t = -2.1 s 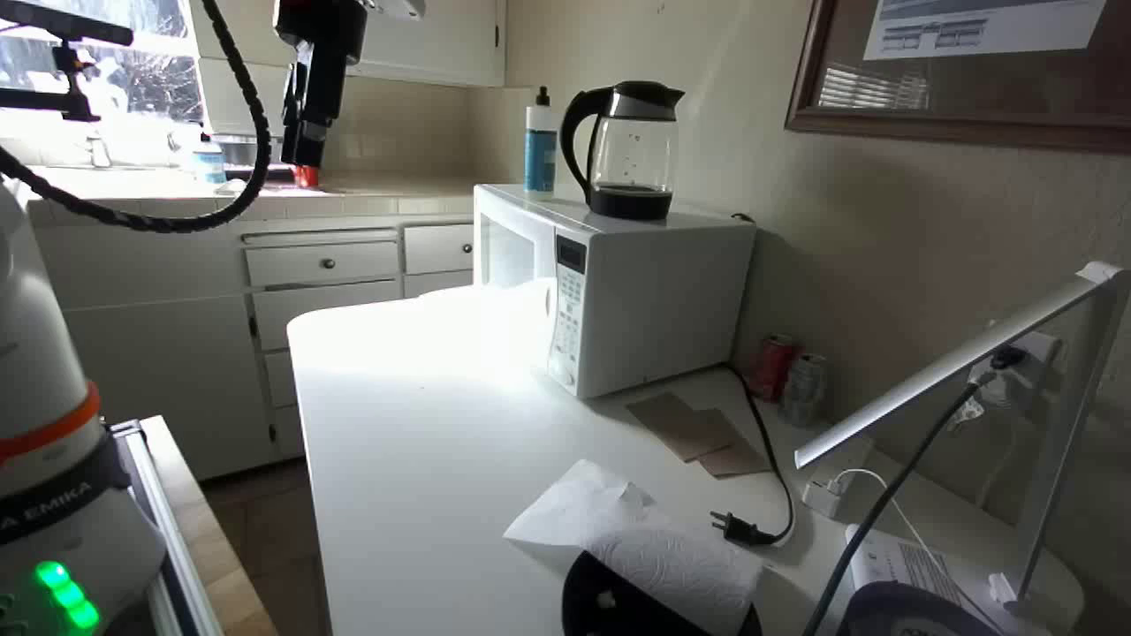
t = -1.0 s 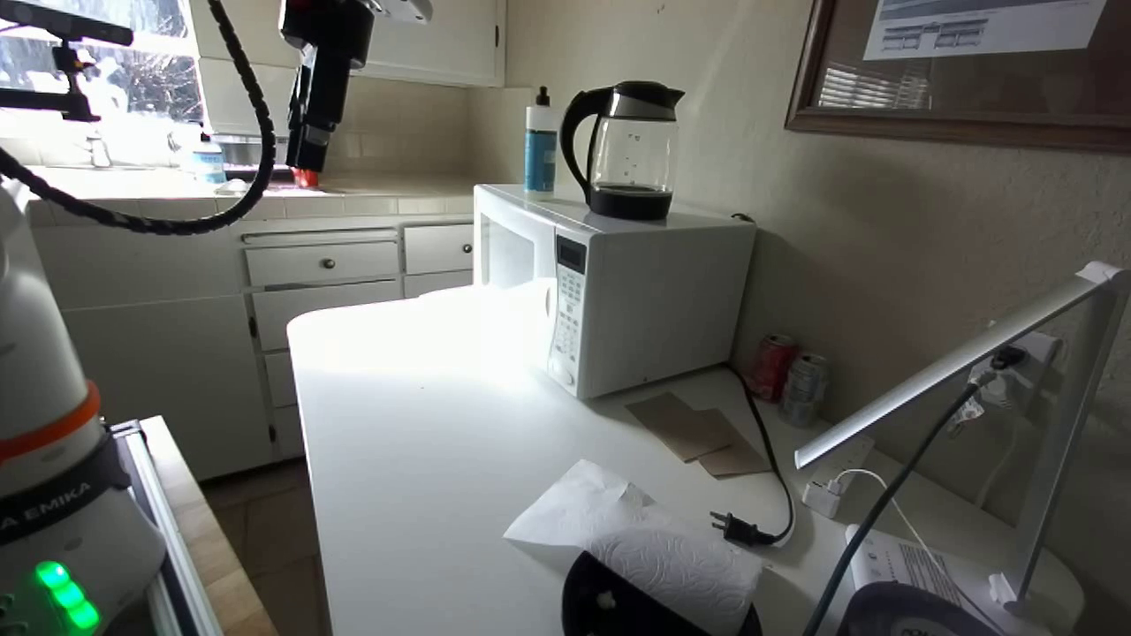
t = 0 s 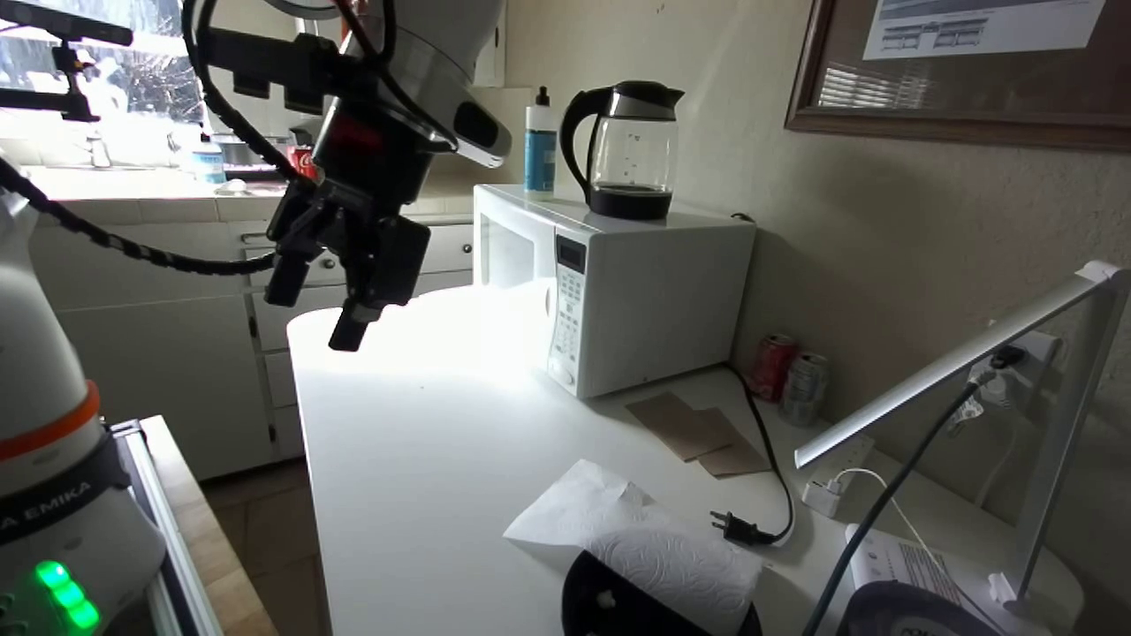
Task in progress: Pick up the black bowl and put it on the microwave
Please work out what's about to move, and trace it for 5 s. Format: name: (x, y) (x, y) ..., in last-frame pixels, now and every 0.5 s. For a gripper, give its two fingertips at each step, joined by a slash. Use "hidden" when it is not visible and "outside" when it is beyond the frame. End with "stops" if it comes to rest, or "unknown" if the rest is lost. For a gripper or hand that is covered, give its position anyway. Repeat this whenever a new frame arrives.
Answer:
gripper: (344, 349)/(283, 308) (497, 370)/(426, 341) (537, 483)/(469, 438) (577, 470)/(501, 438) (568, 506)/(483, 478) (573, 548)/(484, 517) (594, 539)/(515, 514) (589, 551)/(515, 521) (583, 578)/(503, 538) (606, 559)/(526, 525) (613, 522)/(543, 489)

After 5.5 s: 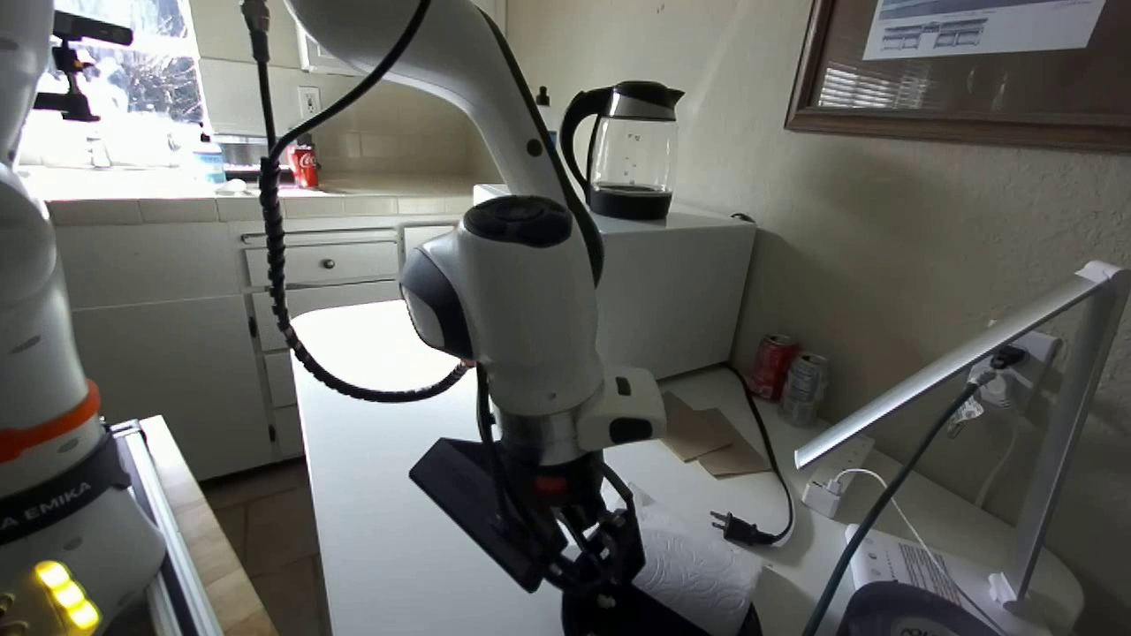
black bowl: (659, 617) (679, 619) (699, 622) (700, 622) (686, 616) (655, 592) (663, 569) (654, 452) (629, 351) (553, 309) (511, 286)
white paper towel: (640, 544) (646, 540) (653, 536) (654, 539) (647, 542) (623, 535) (610, 526) stops
gripper: (606, 578)/(543, 528) (627, 632)/(559, 587) (639, 613)/(603, 598) (636, 606)/(603, 595) (612, 600)/(607, 599) (563, 599)/(557, 599) (564, 576)/(557, 578) (600, 449)/(594, 452) (564, 366)/(560, 368) (500, 322)/(496, 323) (470, 310)/(467, 311)

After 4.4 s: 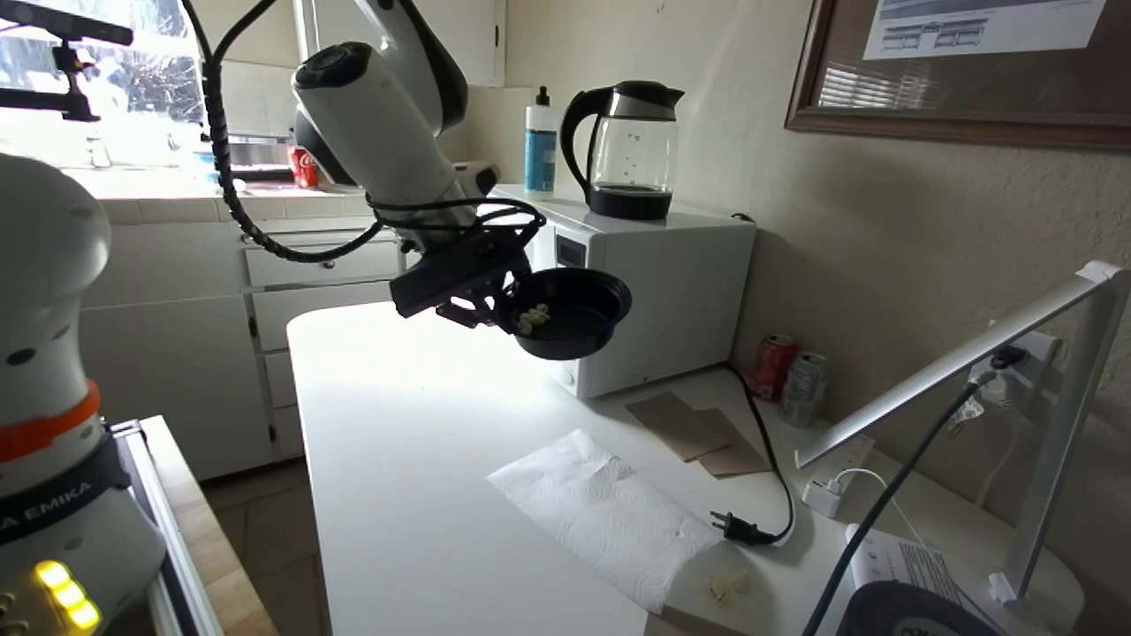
black bowl: (564, 313) (515, 293) (497, 258) (469, 206) (455, 170) (464, 151) (478, 132) (474, 129) (457, 146) (454, 165) (437, 171)
gripper: (514, 329)/(511, 331) (470, 309)/(467, 311) (455, 276)/(452, 277) (410, 213)/(408, 215) (420, 195)/(418, 197) (435, 166)/(434, 167) (473, 140)/(472, 142) (464, 143)/(463, 145) (434, 162)/(433, 163) (435, 169)/(433, 170) (408, 177)/(406, 178)

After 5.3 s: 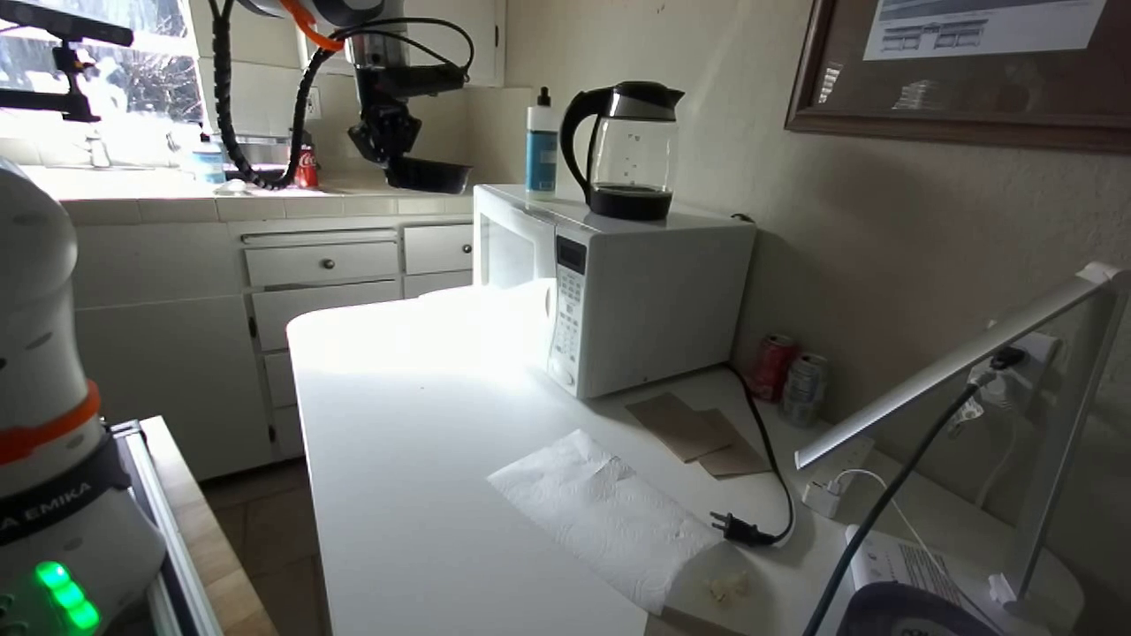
black bowl: (428, 175) (452, 172) (473, 170) (487, 171) (500, 175) (511, 175) (522, 172) (531, 168) (537, 168) (536, 182) (535, 182)
white bottle with blue label: (541, 147) (541, 147) (541, 147) (541, 147) (543, 147) (550, 147) (558, 149) (568, 150) (573, 152) stops
gripper: (395, 179)/(393, 179) (414, 177)/(412, 178) (427, 174)/(424, 175) (453, 179)/(450, 180) (467, 181)/(465, 182) (479, 185)/(477, 186) (494, 180)/(492, 181) (503, 175)/(502, 176) (512, 172)/(510, 173) (514, 186)/(513, 187) (518, 187)/(513, 190)

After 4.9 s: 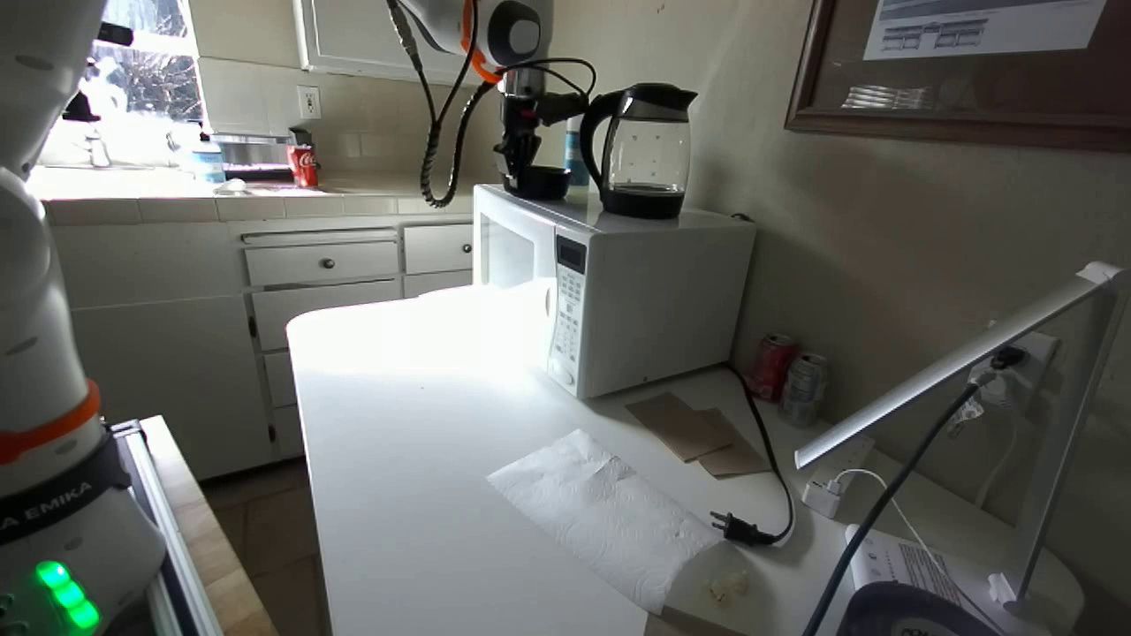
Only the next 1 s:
gripper: (517, 188)/(515, 189) (513, 176)/(498, 183) (479, 125)/(452, 138)

